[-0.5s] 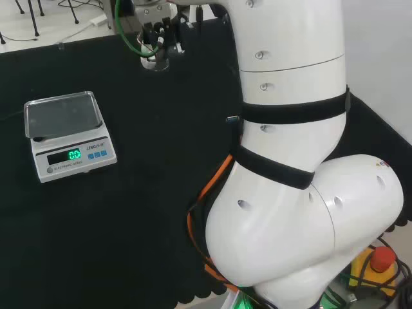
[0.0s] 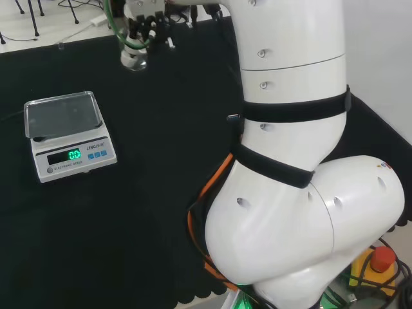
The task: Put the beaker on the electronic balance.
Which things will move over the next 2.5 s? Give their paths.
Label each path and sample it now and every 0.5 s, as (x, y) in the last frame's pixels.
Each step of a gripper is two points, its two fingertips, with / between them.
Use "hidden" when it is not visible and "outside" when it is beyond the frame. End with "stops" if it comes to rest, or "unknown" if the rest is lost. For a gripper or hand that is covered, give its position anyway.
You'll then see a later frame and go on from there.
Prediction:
clear glass beaker: (132, 50) (93, 55) (53, 65) (56, 80) (60, 90) (59, 96)
robot gripper: (127, 61)/(137, 46) (89, 66)/(98, 51) (49, 78)/(58, 61) (53, 92)/(61, 75) (57, 103)/(65, 86) (55, 109)/(64, 91)

